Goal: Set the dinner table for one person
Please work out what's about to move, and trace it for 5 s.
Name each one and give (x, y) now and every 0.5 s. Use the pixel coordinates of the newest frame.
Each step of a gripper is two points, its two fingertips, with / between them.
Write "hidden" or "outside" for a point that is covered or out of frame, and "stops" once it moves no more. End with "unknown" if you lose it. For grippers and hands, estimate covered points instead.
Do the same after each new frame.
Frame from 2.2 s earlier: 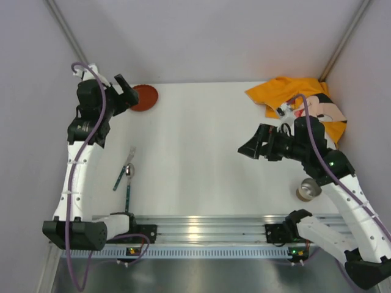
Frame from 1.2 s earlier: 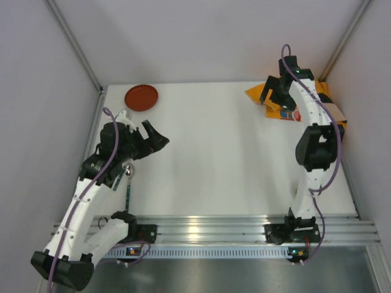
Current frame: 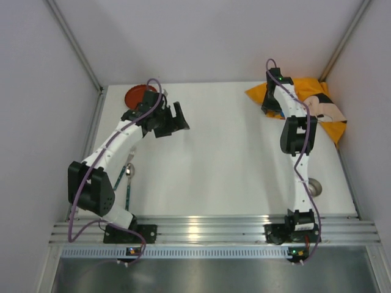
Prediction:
orange Mickey Mouse placemat: (302, 105) (300, 107) (280, 131) (273, 138) (273, 138) (267, 140) (234, 142) (215, 144) (207, 145) stops
robot's left gripper: (171, 133)/(188, 127) (168, 138)/(185, 132) (165, 147)/(182, 141) (178, 147)/(194, 143) (211, 150)/(221, 146) (226, 150)/(226, 150) (172, 143)/(172, 143) (161, 154)/(161, 154) (144, 143)/(157, 140) (134, 122)/(152, 115) (126, 121)/(136, 108)
robot's right gripper: (267, 114)/(274, 115) (269, 118)/(269, 118) (205, 139)/(224, 141) (225, 130)/(245, 135) (252, 133)/(272, 141) (256, 139)/(275, 148) (253, 137)/(272, 147) (244, 138)/(262, 147) (235, 143)/(252, 152) (233, 139)/(251, 147) (238, 136)/(255, 145)

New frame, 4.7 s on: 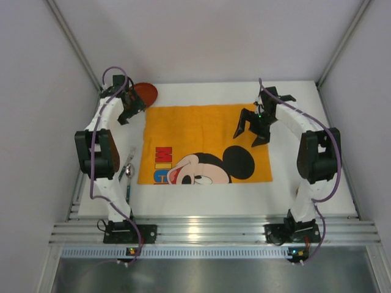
red round plate: (141, 96) (141, 96) (141, 96) (149, 90) (160, 89) (194, 106) (201, 131) (203, 142) stops
robot's left gripper: (128, 122)/(142, 111) (132, 119)/(138, 107) (133, 112)/(137, 104) (137, 106)/(137, 106) (139, 100)/(139, 100) (184, 114)/(184, 114) (190, 138)/(190, 138) (177, 146)/(193, 141) (175, 143)/(191, 139) (173, 145)/(188, 141) (166, 145)/(182, 141)
robot's right gripper: (235, 138)/(252, 146) (239, 133)/(255, 142) (241, 131)/(257, 141) (242, 131)/(258, 141) (242, 137)/(257, 147) (241, 141)/(258, 150) (245, 140)/(262, 150) (255, 131)/(275, 139) (302, 156)/(321, 173) (291, 175)/(306, 193) (295, 176)/(304, 186)

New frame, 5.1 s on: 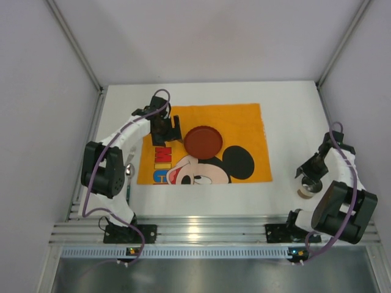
metal cup: (310, 187) (312, 120) (247, 108) (243, 114) stops
green-handled spoon: (128, 186) (128, 186) (128, 186) (128, 186) (128, 186) (128, 186) (128, 186) (129, 184) (126, 170) (129, 154) (129, 154)
robot's left gripper: (166, 146)/(182, 142) (165, 146)/(181, 142) (151, 141)/(171, 136) (128, 156)/(148, 147) (122, 167)/(139, 156) (127, 188)/(141, 179) (124, 187)/(134, 180) (126, 180)/(132, 176) (123, 165)/(128, 163) (123, 147)/(133, 142) (128, 158)/(133, 155)
robot's right gripper: (297, 178)/(301, 183) (305, 116)/(305, 117) (240, 105)/(241, 105) (230, 112)/(240, 115) (226, 110)/(243, 113) (242, 112)/(260, 116) (249, 118)/(267, 121) (251, 117)/(269, 120) (253, 116)/(271, 120) (255, 118)/(273, 122) (256, 119)/(275, 123)

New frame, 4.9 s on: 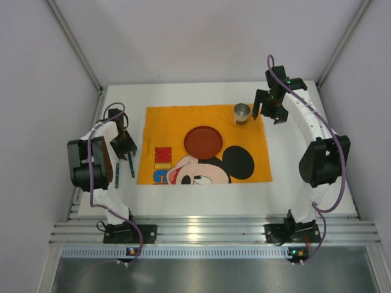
green-handled spoon: (129, 154) (128, 149) (134, 133) (213, 119) (237, 137) (234, 147) stops
green-handled fork: (118, 166) (117, 167) (114, 169) (114, 169) (114, 169) (114, 169) (114, 169) (114, 169) (114, 169) (113, 168) (110, 159)
robot's left gripper: (127, 159)/(134, 155) (128, 155)/(128, 154) (128, 127)/(128, 127) (215, 116)/(215, 116) (238, 138)/(239, 137) (233, 147)/(235, 147) (230, 132)/(242, 128) (119, 159)/(128, 150) (106, 175)/(115, 166) (110, 172)/(115, 167) (110, 163)/(110, 162)
robot's right gripper: (256, 119)/(274, 123) (257, 118)/(276, 122) (257, 113)/(279, 118) (262, 124)/(285, 129) (270, 140)/(294, 146) (273, 146)/(297, 153) (273, 146)/(297, 153) (265, 142)/(288, 148) (262, 137)/(285, 143) stops

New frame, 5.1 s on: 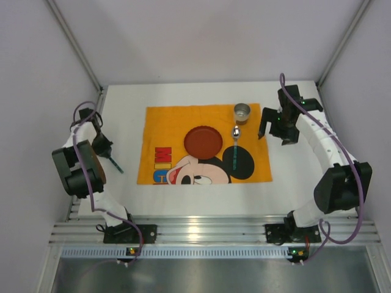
green-handled fork: (109, 157) (163, 123) (171, 143) stops
robot's left gripper: (108, 156)/(109, 156) (163, 123)/(164, 123) (171, 143)/(172, 143) (164, 139)/(182, 137) (136, 145)/(157, 144) (134, 156)/(154, 156) (124, 146)/(143, 143) (130, 143)/(149, 142) stops
robot's right gripper: (261, 138)/(282, 143) (260, 135)/(282, 141) (262, 138)/(285, 144) (264, 134)/(287, 140) (254, 110)/(274, 110) (250, 126)/(268, 126) (250, 133)/(269, 132) (251, 139)/(269, 138) (246, 156)/(266, 154) (224, 146)/(242, 142) (208, 139)/(227, 131)

